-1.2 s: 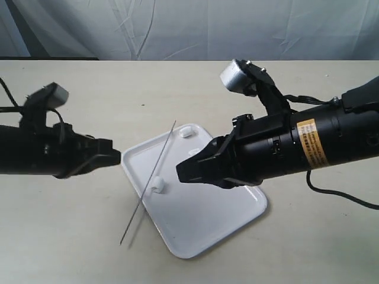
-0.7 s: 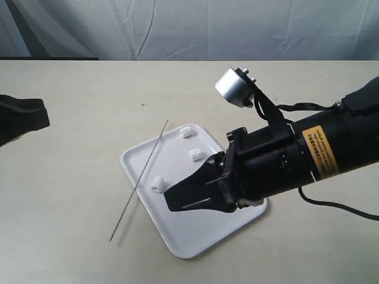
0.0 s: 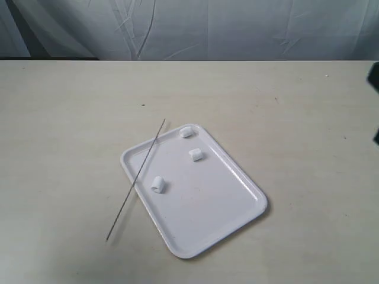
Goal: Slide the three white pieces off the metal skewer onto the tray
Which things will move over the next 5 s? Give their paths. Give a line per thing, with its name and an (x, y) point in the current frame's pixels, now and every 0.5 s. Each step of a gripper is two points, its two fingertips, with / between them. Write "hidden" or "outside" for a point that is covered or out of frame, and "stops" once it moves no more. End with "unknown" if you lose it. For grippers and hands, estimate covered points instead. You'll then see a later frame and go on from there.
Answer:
robot's right gripper: (369, 70)/(369, 70) outside outside outside outside outside outside outside outside outside outside

